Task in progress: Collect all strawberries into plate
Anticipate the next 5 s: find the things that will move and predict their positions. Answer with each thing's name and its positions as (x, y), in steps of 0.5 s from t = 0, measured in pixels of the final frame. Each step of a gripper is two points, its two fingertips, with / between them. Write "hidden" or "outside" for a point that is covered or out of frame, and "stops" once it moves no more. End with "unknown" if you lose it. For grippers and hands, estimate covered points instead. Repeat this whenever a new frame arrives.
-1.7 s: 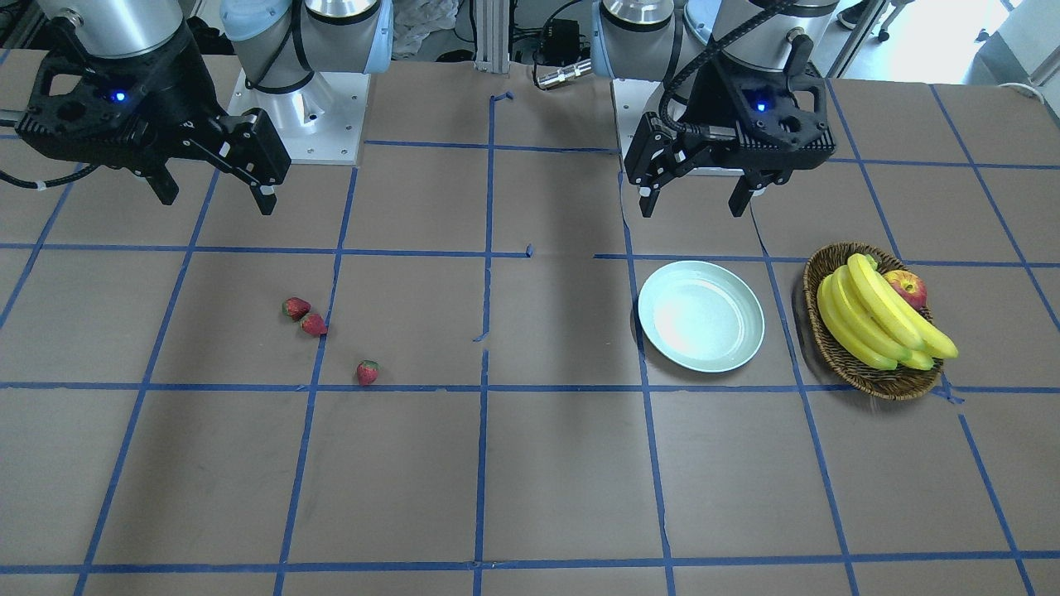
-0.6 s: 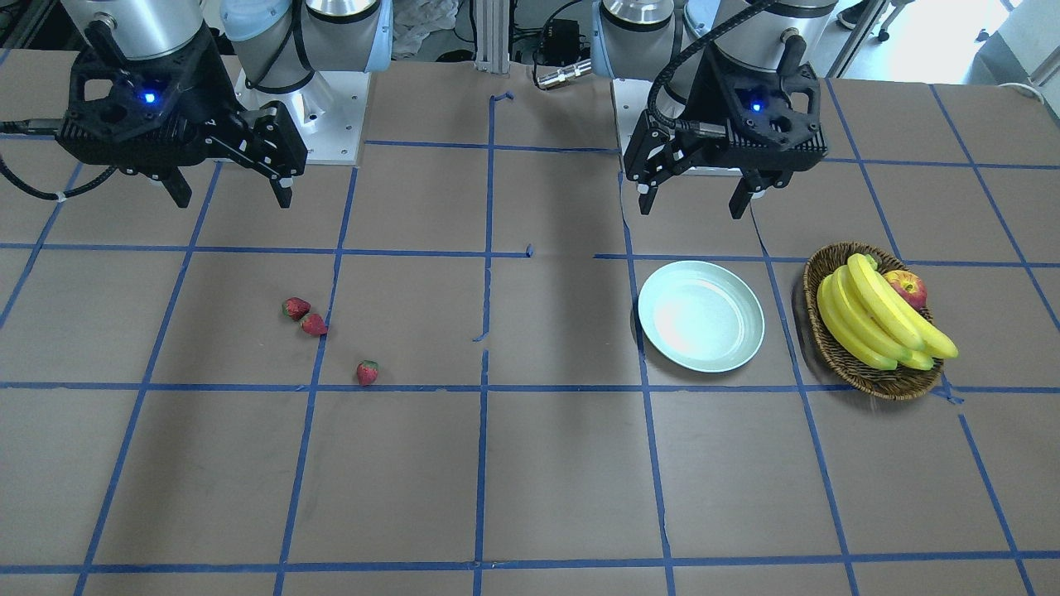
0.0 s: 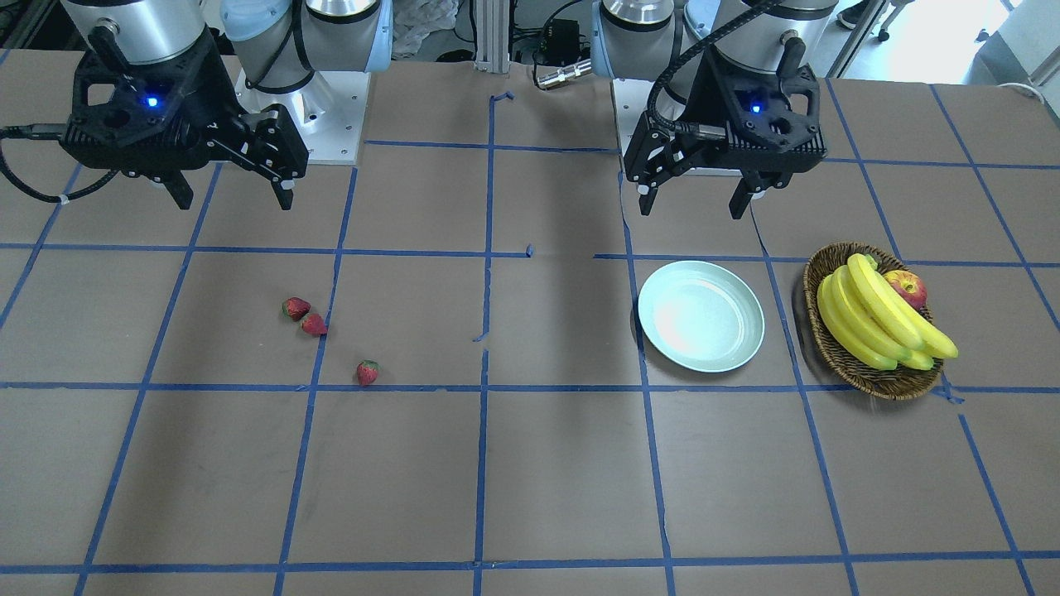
red strawberry: (313, 324) (313, 324) (313, 324) (313, 324) (313, 324) (313, 324) (313, 331) (314, 339) (315, 348) stops
robot's right gripper: (285, 204)/(194, 204) (296, 253)/(216, 253) (294, 267)/(224, 280) (303, 271)/(245, 297) (323, 279)/(275, 311) (320, 285)/(274, 316) (310, 290)/(272, 315) (300, 304)/(281, 316) (284, 320)/(263, 332) (395, 315)/(374, 323) (512, 305)/(491, 308)

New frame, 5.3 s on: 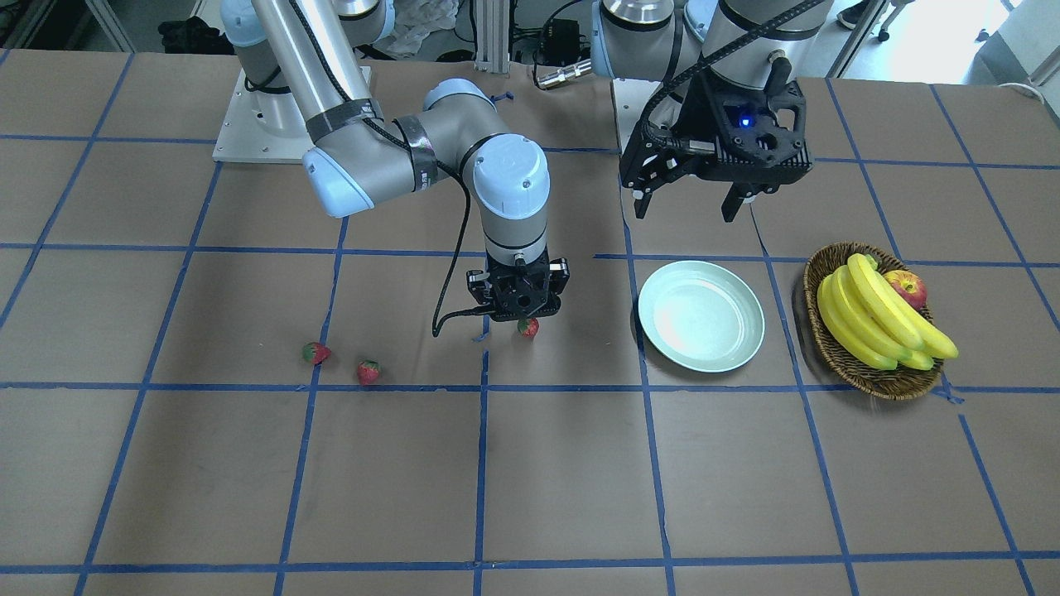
red strawberry: (528, 328) (538, 362) (542, 375) stops
red strawberry: (315, 353) (315, 353) (316, 353) (318, 353) (320, 353) (320, 353) (320, 353) hidden hidden (528, 300) (528, 300)
robot's right gripper: (533, 301)/(501, 305) (480, 314)/(422, 327) (356, 325)/(298, 350) (342, 327)/(287, 353) (341, 336)/(290, 361) (326, 346)/(305, 355) (402, 311)/(379, 317) (519, 284)/(498, 286) (534, 285)/(496, 291) (461, 327)/(403, 334) (396, 359)/(338, 359)

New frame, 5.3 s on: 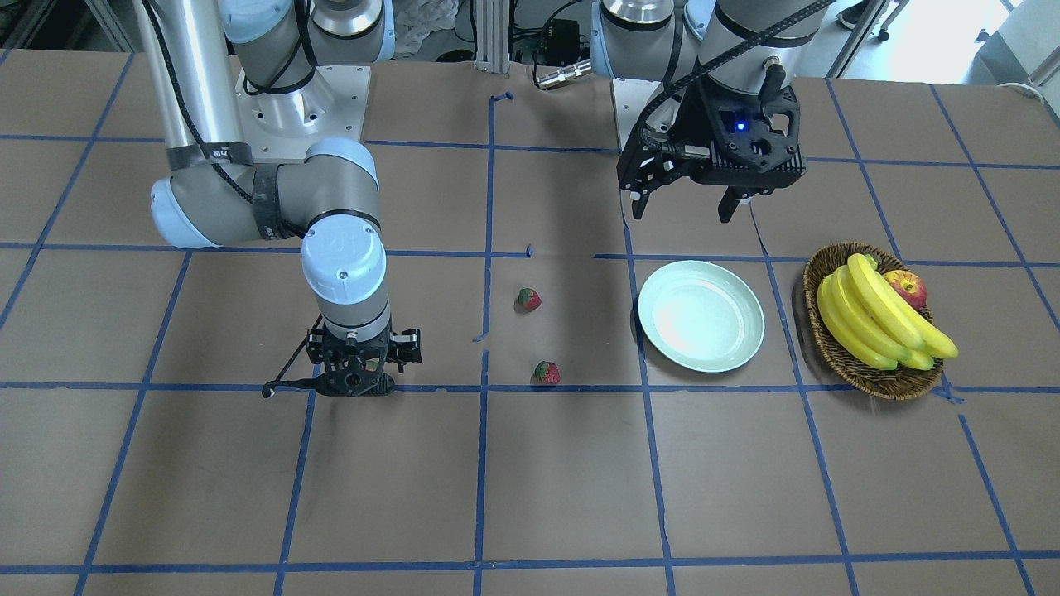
red strawberry: hidden (373, 371) (393, 374) (430, 363) (484, 337) (523, 318) stops
robot's right gripper: (397, 364)/(341, 364) (392, 371)/(353, 370) (386, 378)/(366, 378) (474, 349)/(454, 348) (519, 329)/(499, 328) (501, 324)/(442, 325) (370, 283)/(298, 289) (326, 223)/(242, 229) (298, 208)/(209, 210) (267, 195)/(176, 195) (257, 210)/(165, 208)

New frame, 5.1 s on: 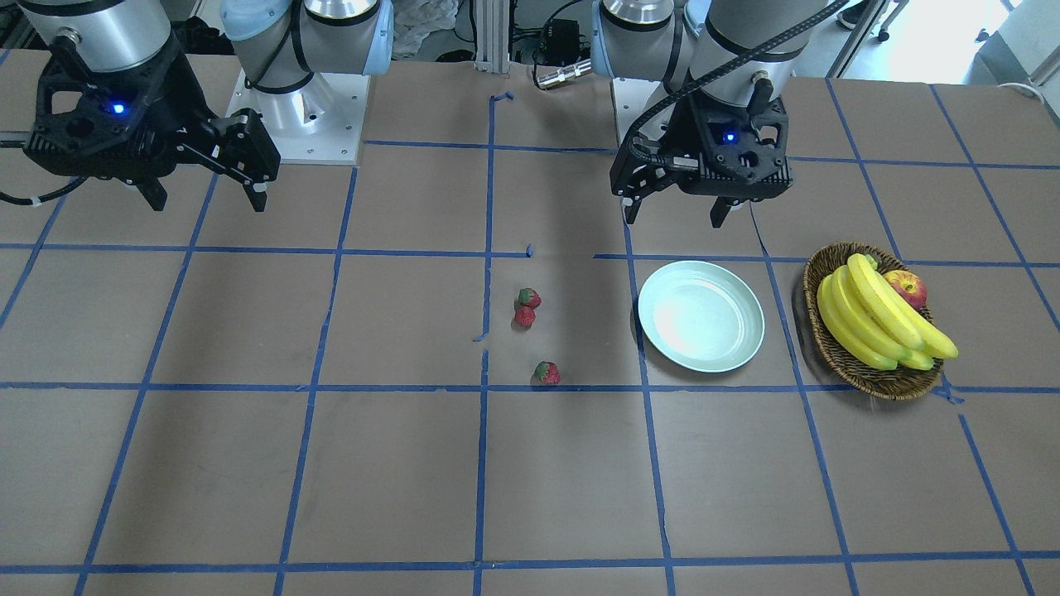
red strawberry: (545, 374) (545, 374) (545, 374) (545, 374) (545, 374) hidden hidden hidden (677, 310) stops
robot's left gripper: (702, 222)/(625, 219) (677, 247)/(603, 245) (614, 305)/(551, 309) (587, 361)/(533, 370) (571, 375)/(533, 382) (572, 370)/(550, 374) (650, 332)/(628, 335) (696, 302)/(666, 304) (658, 305)/(601, 308) (572, 309)/(520, 312) (549, 313)/(506, 317)

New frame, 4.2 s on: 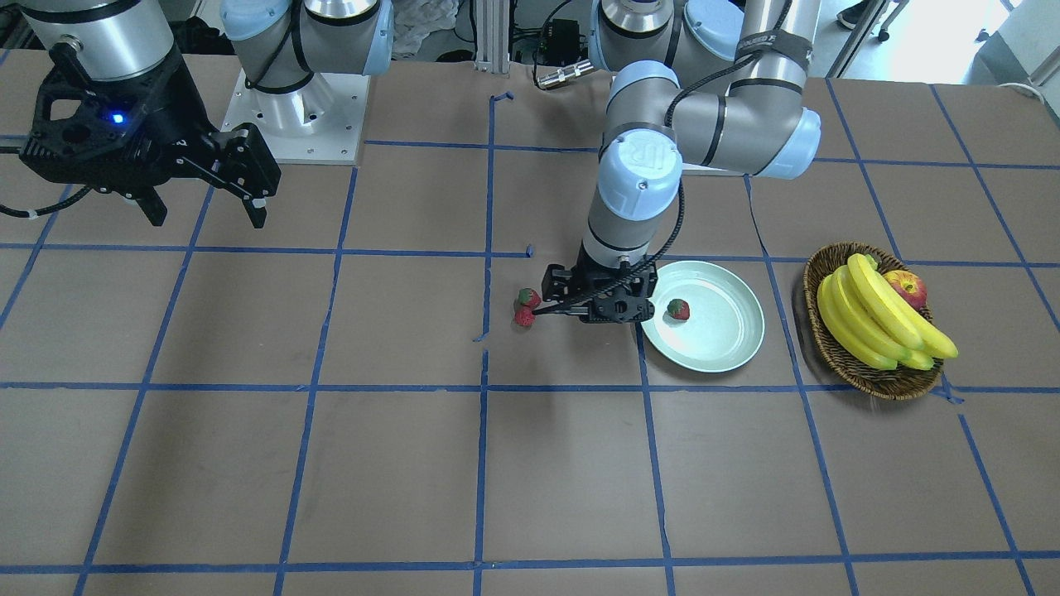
red strawberry: (523, 318) hidden hidden hidden (684, 301) hidden hidden hidden (720, 290) stops
robot's left gripper: (625, 305)/(568, 308) (560, 311)/(509, 315) (544, 315)/(510, 318) (557, 320)/(538, 321) (652, 305)/(633, 305) (729, 300)/(709, 299) (707, 300)/(661, 299) (601, 291)/(545, 298) (555, 295)/(505, 309) (548, 297)/(513, 307) (548, 304)/(528, 309)

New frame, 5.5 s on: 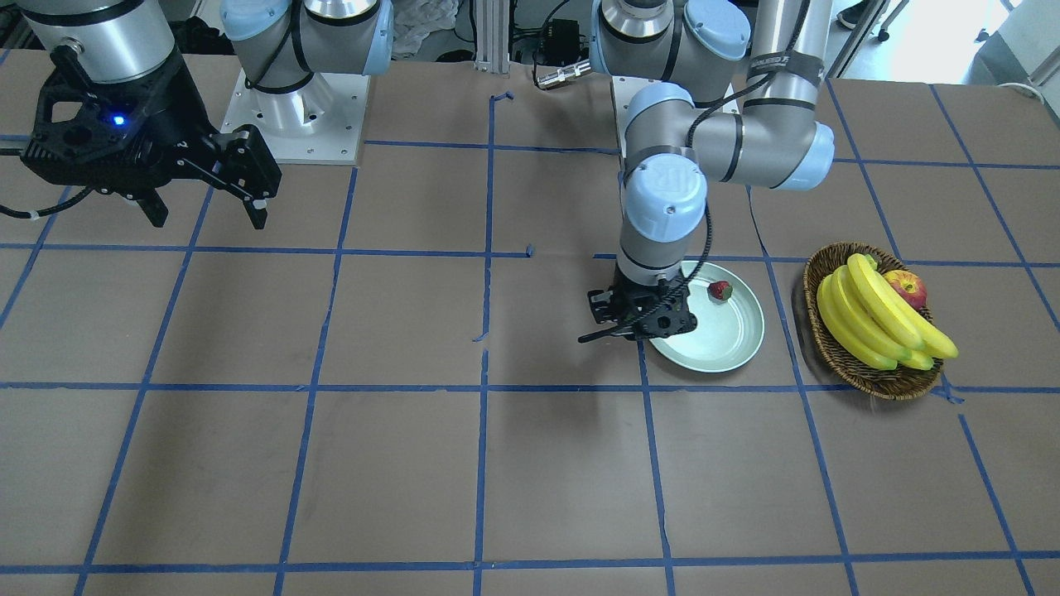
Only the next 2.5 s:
robot's left gripper: (652, 319)/(630, 323) (725, 307)/(704, 310) (735, 297)/(679, 302) (717, 240)/(644, 236) (753, 232)/(675, 223) (769, 238)/(686, 231)

